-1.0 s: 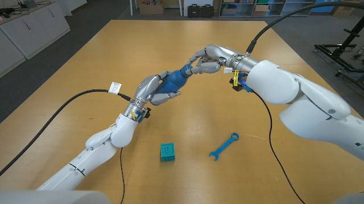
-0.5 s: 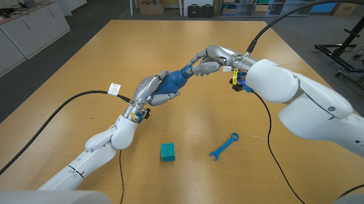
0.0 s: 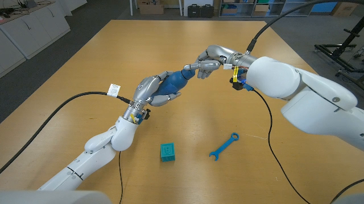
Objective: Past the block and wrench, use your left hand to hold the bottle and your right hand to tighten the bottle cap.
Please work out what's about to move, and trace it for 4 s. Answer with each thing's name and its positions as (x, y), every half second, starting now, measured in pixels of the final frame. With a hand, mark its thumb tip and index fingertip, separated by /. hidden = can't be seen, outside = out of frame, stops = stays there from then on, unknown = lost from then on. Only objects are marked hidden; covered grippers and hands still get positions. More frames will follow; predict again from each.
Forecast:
blue bottle: (171, 84) (172, 85) (172, 85) (171, 84) (170, 82) (171, 82) (169, 80) (160, 76) (151, 73)
left hand: (181, 93)/(173, 73) (182, 93)/(174, 73) (182, 93)/(175, 72) (181, 92)/(171, 71) (180, 90)/(168, 71) (181, 88)/(167, 70) (180, 85)/(163, 69) (170, 80)/(153, 65) (160, 75)/(143, 62)
right hand: (184, 68)/(194, 67) (184, 65)/(198, 75) (188, 60)/(204, 72) (191, 56)/(203, 62) (194, 56)/(201, 56) (199, 58)/(204, 54) (204, 61)/(206, 54) (207, 66)/(209, 58) (210, 71)/(211, 62)

